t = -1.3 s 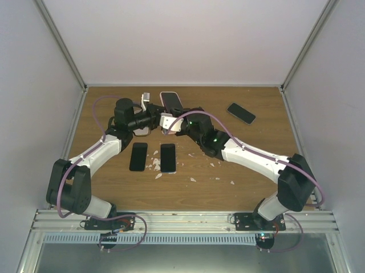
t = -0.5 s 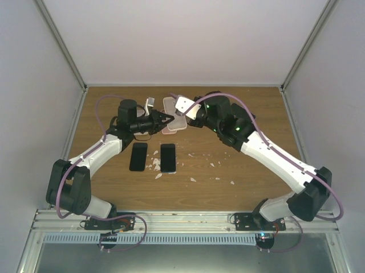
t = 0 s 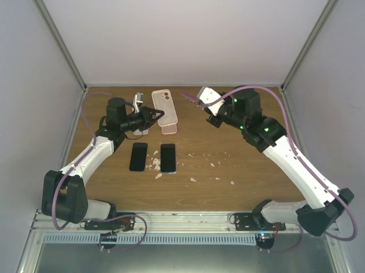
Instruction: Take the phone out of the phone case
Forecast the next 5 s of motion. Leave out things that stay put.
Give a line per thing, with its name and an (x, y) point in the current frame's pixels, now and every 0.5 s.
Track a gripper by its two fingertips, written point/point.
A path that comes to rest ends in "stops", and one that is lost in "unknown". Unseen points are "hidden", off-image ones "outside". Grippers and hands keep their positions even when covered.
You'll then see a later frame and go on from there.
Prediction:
white phone case: (165, 107) (149, 106) (132, 105) (118, 104) stops
black phone with purple edges: (197, 101) (197, 117) (198, 134) (198, 149) (195, 156) (196, 156) stops
robot's left gripper: (162, 114)/(163, 113) (137, 105)/(138, 104) (119, 110)/(120, 109) (118, 111)/(119, 110) stops
robot's right gripper: (200, 102)/(200, 101) (204, 120)/(205, 119) (207, 139)/(207, 138) (200, 144)/(200, 143) (193, 152)/(194, 151) (196, 153)/(197, 151) (196, 161)/(196, 156) (196, 165)/(196, 158) (197, 168)/(197, 161) (197, 170)/(197, 162) (196, 171)/(196, 161)

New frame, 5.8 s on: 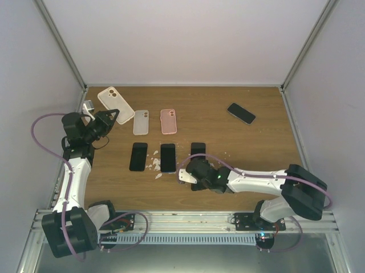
white phone case: (116, 106) (120, 106) (146, 96) (181, 104) (191, 117) (194, 120) (197, 123) stops
robot's left gripper: (117, 112)/(117, 111) (121, 112)/(121, 111) (143, 103)/(144, 102) (177, 110)/(178, 109) (188, 123)/(189, 122) (192, 125)/(193, 124) (196, 128)/(197, 128) (191, 127)/(197, 125) (188, 116)/(201, 115) (192, 114)/(204, 126) (196, 122)/(205, 139)
robot's right gripper: (193, 180)/(194, 163) (193, 163)/(199, 143) (204, 145)/(216, 129) (214, 136)/(228, 124) (218, 135)/(233, 124) (216, 137)/(230, 126) (216, 138)/(230, 128) (216, 138)/(230, 128) (217, 139)/(231, 128) (224, 135)/(240, 124) (224, 135)/(240, 125)

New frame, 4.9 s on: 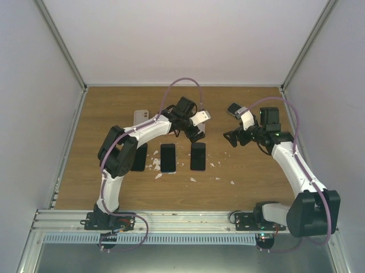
robot's left gripper: (196, 121)/(205, 138) (196, 125)/(204, 142) (197, 121)/(205, 137) (198, 121)/(205, 136) (202, 123)/(207, 138) (200, 126)/(202, 136) (198, 130)/(200, 136) (199, 133)/(200, 138) (200, 132)/(201, 135) (199, 129)/(201, 136) (203, 108)/(209, 126)

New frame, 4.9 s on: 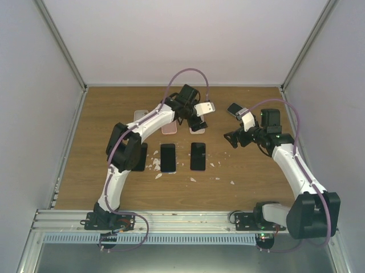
black phone in clear case: (241, 113) (241, 113) (241, 113) (241, 113) (239, 114) (236, 115) (234, 119) (237, 136) (238, 142) stops
robot's left gripper: (203, 112)/(208, 128) (197, 104)/(204, 125) (171, 114)/(181, 131) (161, 111)/(172, 126) (158, 112)/(169, 126) stops
robot's right gripper: (225, 135)/(241, 125) (225, 125)/(240, 116) (240, 113)/(255, 107) (239, 113)/(253, 109) (237, 115)/(250, 112) (231, 120)/(244, 114) (231, 126)/(242, 120) (234, 147)/(246, 140) (236, 151)/(250, 142) (234, 151)/(247, 142) (234, 150)/(245, 142)

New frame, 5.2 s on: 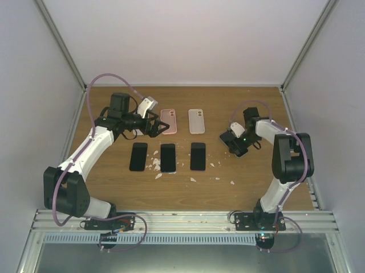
black phone in clear case: (234, 143) (222, 131) (207, 122) (187, 117) (180, 118) (184, 127) (188, 137) (192, 147) (195, 150) (200, 144) (207, 131)
robot's left gripper: (157, 117)/(169, 127) (160, 115)/(171, 121) (164, 115)/(172, 118) (167, 118)/(173, 119) (170, 117)/(172, 117) (170, 117)/(170, 117) (170, 122)/(170, 123) (182, 140)/(182, 142) (189, 146)/(189, 147) (191, 140)/(190, 149) (186, 130)/(187, 143)
robot's right gripper: (230, 151)/(241, 143) (226, 142)/(237, 134) (205, 135)/(214, 122) (189, 131)/(197, 116) (183, 131)/(190, 115) (182, 132)/(189, 115) (192, 141)/(200, 121) (195, 152)/(198, 137) (193, 157)/(193, 147) (194, 154)/(194, 152) (202, 129)/(203, 128)

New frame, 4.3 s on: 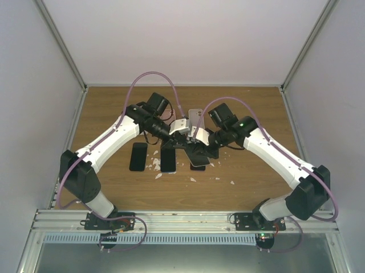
black phone in clear case: (196, 151) (204, 137) (211, 124) (217, 120) (217, 122) stops
robot's left gripper: (190, 146)/(190, 148) (188, 130)/(189, 143) (187, 132)/(189, 143) (199, 136)/(201, 146) (200, 134)/(202, 143) (196, 131)/(199, 138) (196, 129)/(198, 136) (199, 132)/(201, 139) (199, 132)/(201, 138) (199, 133)/(201, 138) (199, 131)/(200, 134)
robot's right gripper: (193, 154)/(193, 151) (197, 142)/(198, 140) (209, 123)/(210, 122) (216, 119)/(216, 118) (216, 121)/(216, 120) stops

